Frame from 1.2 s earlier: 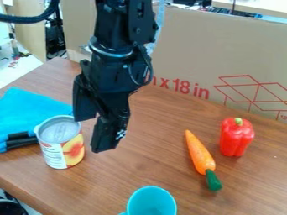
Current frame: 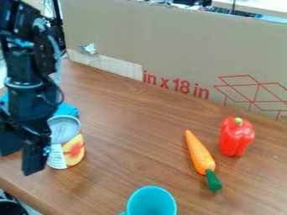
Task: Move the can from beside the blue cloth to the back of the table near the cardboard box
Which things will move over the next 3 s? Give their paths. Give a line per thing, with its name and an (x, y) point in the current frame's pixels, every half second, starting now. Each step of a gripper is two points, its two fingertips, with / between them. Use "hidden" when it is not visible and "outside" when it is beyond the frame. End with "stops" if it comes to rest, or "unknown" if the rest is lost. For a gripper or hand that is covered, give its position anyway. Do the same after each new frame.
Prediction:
peach can: (61, 142) (61, 142) (75, 137) (102, 115) (124, 99) (136, 93) (136, 93)
black robot gripper: (10, 153)/(33, 172) (14, 151)/(36, 170) (44, 140)/(64, 155) (73, 120)/(94, 133) (98, 101)/(119, 113) (107, 88)/(127, 100) (94, 92)/(115, 104)

